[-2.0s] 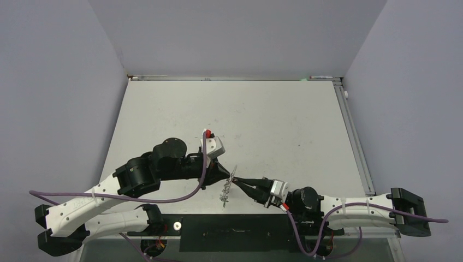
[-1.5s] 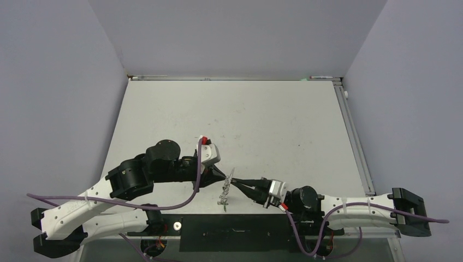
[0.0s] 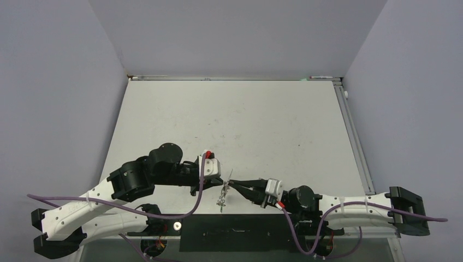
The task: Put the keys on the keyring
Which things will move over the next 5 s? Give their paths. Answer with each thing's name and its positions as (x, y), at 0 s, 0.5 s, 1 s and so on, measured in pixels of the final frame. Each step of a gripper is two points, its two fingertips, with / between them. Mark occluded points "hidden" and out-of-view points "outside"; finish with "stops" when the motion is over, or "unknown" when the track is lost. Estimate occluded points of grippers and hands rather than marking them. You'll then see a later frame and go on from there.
metal keyring holder with small rings: (225, 190) (224, 190) (223, 191) (222, 191) (222, 191) (221, 190) (219, 187) (220, 182) (221, 181) (221, 184) (221, 191)
black-headed key: hidden hidden hidden hidden hidden hidden (224, 187) (223, 186) (223, 188) (227, 192) (230, 197)
robot's left gripper: (223, 184)/(223, 184) (222, 184)/(222, 184) (223, 185)/(223, 185) (222, 185)/(222, 185) (222, 185)/(222, 185) (222, 183)/(222, 183) (226, 180)/(226, 180) (227, 177)/(227, 177) (227, 174)/(235, 183) (212, 161)/(220, 179) (217, 175)/(219, 188)
robot's right gripper: (229, 183)/(229, 182) (227, 184)/(227, 183) (225, 186)/(225, 186) (225, 187)/(225, 186) (222, 183)/(222, 183) (221, 182)/(221, 181) (220, 177)/(220, 176) (221, 173)/(221, 173) (221, 172)/(221, 172) (223, 176)/(223, 176) (226, 186)/(226, 186)

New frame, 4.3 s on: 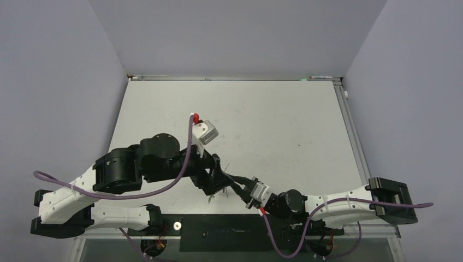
metal keyring holder with small rings: (221, 182) (221, 188) (221, 197) (221, 201) (221, 201) (221, 201) (221, 201) (221, 202) (218, 197) (216, 192) (218, 189)
black-headed key: (225, 191) (231, 195) (229, 203) (228, 206) (228, 206) (228, 207) (225, 207) (224, 207) (219, 201) (216, 195) (216, 191)
robot's left gripper: (220, 166)/(231, 181) (212, 170)/(216, 185) (220, 179)/(220, 188) (226, 187)/(226, 193) (226, 189)/(225, 195) (227, 192)/(226, 196) (227, 195)/(227, 198) (227, 197)/(227, 197) (220, 187)/(220, 187) (217, 181)/(217, 181) (218, 178)/(218, 178)
robot's right gripper: (222, 175)/(222, 175) (227, 182)/(227, 182) (224, 192)/(224, 192) (223, 195)/(223, 195) (223, 196)/(223, 195) (222, 196)/(222, 196) (222, 198)/(222, 198) (222, 199)/(222, 198) (222, 198)/(224, 188) (225, 193)/(229, 183) (221, 193)/(224, 183)

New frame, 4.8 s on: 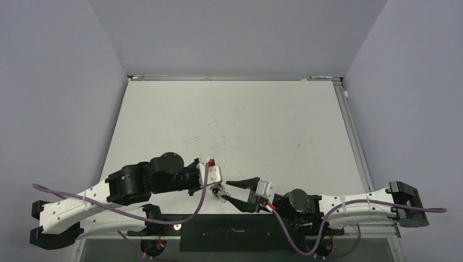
robot's right gripper: (222, 194)/(225, 184) (217, 185)/(219, 179) (217, 180)/(217, 179) (220, 173)/(221, 172) (225, 164)/(225, 164) (224, 172)/(229, 165) (221, 191)/(223, 178) (219, 192)/(220, 181) (217, 186)/(219, 179) stops

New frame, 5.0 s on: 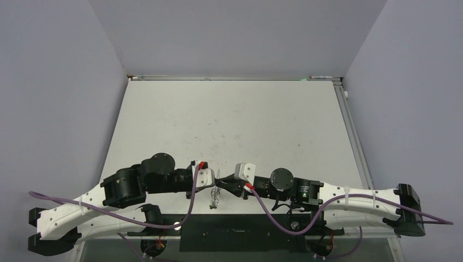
metal keyring holder with small rings: (216, 190) (216, 193) (218, 195) (220, 197) (222, 197) (218, 196) (217, 190) stops
robot's left gripper: (219, 183)/(219, 183) (219, 182)/(219, 185) (213, 174)/(215, 193) (217, 181)/(217, 196) (221, 185)/(221, 192) (222, 191)/(222, 191) (218, 183)/(218, 183) stops
robot's right gripper: (217, 183)/(217, 182) (217, 186)/(217, 185) (218, 189)/(218, 188) (220, 192)/(220, 191) (221, 192)/(222, 191) (222, 192)/(222, 191) (217, 198)/(220, 185) (221, 193)/(224, 179) (222, 185)/(223, 182) (224, 181)/(224, 181) (222, 187)/(227, 174)

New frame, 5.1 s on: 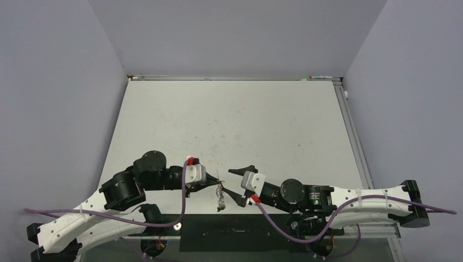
robot's right gripper: (222, 187)/(227, 173) (222, 182)/(225, 171) (219, 181)/(221, 174) (218, 181)/(218, 181) (223, 184)/(223, 184) (223, 185)/(223, 185) (223, 185)/(223, 185) (225, 185)/(225, 185) (225, 185)/(225, 184) (225, 185)/(227, 176) (223, 183)/(225, 176)

